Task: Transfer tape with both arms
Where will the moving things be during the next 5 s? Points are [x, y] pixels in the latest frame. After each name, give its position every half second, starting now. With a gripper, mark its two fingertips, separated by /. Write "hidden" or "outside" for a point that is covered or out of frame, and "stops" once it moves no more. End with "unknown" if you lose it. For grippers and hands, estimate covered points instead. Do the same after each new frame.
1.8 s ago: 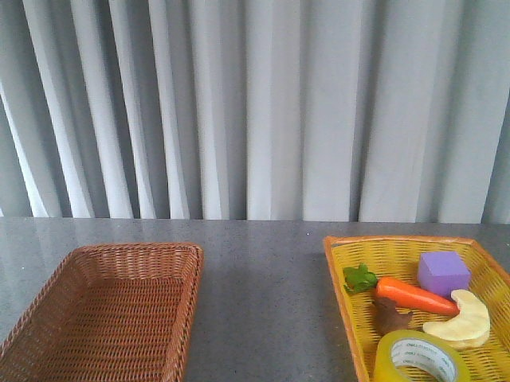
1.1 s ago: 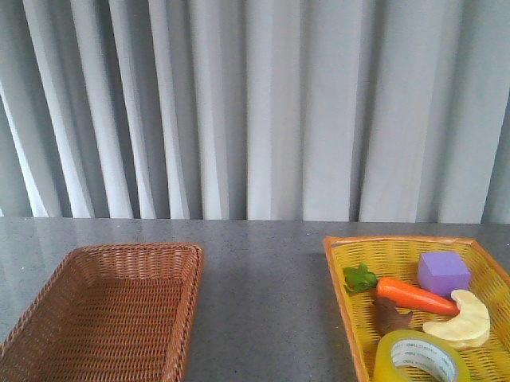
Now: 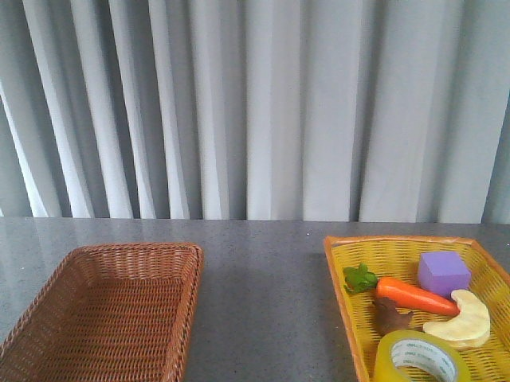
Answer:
yellow tape roll: [422, 368] [422, 368] [422, 368] [422, 368] [422, 368] [422, 368] [422, 368] [426, 351] [431, 333] [349, 314] [265, 335]
robot's right gripper: outside outside outside outside outside [466, 369]/outside [443, 367]/[473, 366] [448, 379]/[462, 379] [457, 337]/[472, 337] [371, 305]/[383, 303] [283, 319]/[294, 312]

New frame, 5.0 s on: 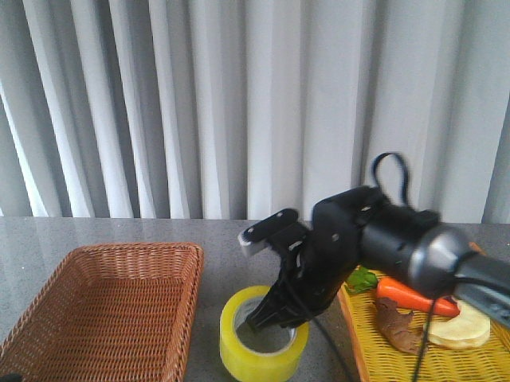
yellow tape roll: [264, 335] [265, 344] [266, 353] stops
robot's left gripper: outside outside outside outside outside outside [10, 312]/[54, 337] [184, 277]/[213, 308] [240, 291]/[264, 319] [252, 320]/[273, 347] [256, 333]/[265, 345]
robot's right gripper: [283, 319]/[294, 312] [276, 336]/[292, 324] [290, 272]/[321, 255] [444, 335]/[486, 325] outside stops

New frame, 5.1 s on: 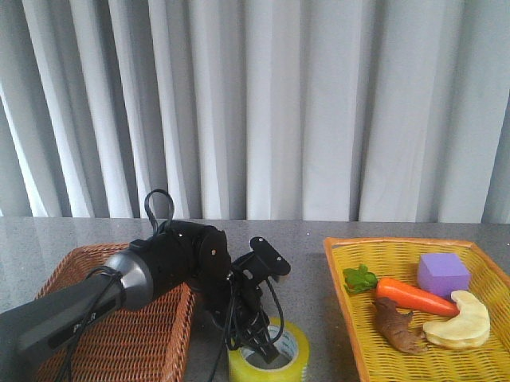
yellow tape roll: [269, 357] [239, 312] [170, 247] [155, 274] [139, 301] [127, 324] stops
robot's left gripper: [255, 335]/[263, 346] [250, 278]/[258, 287] [124, 214]/[134, 220] [94, 276]/[105, 280] [104, 300]/[119, 307] [76, 252]/[106, 263] outside/[36, 269] outside outside outside outside

